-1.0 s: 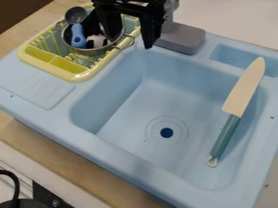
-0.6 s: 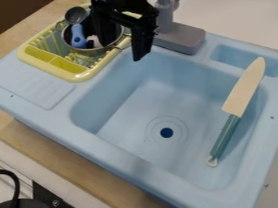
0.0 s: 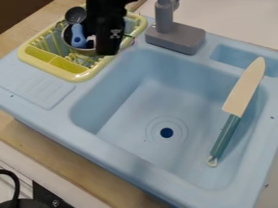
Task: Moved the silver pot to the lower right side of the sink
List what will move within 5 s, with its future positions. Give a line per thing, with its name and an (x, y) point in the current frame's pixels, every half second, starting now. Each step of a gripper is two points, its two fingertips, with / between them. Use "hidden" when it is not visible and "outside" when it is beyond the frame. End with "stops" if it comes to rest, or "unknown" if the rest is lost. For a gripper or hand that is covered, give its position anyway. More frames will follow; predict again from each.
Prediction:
black robot gripper: (99, 37)/(107, 55) (98, 36)/(97, 56) (97, 36)/(88, 58) (95, 35)/(83, 57) (97, 34)/(87, 56) (98, 36)/(86, 58) (102, 40)/(87, 63) (101, 45)/(91, 63) (96, 48)/(92, 59) (90, 48)/(87, 55) (86, 49)/(83, 56)

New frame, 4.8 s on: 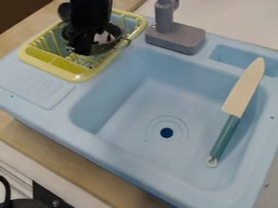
silver pot: (93, 35) (89, 38) (86, 41) (80, 45) (66, 51) (50, 55) (36, 58) (31, 63) (31, 67) stops
blue-handled ladle: (71, 24) hidden hidden hidden hidden hidden hidden hidden hidden hidden (14, 56)
black and white plush toy: (96, 31) (92, 34) (89, 36) (83, 39) (69, 45) (53, 50) (41, 53) (36, 58) (37, 62) stops
black robot gripper: (88, 48)/(85, 55) (83, 50)/(80, 58) (78, 53)/(75, 60) (71, 57)/(68, 64) (56, 68)/(52, 75) (41, 76)/(37, 84) (30, 81)/(25, 90) (25, 85)/(19, 97) (29, 81)/(15, 106) (33, 72)/(8, 103) (36, 66)/(4, 101)

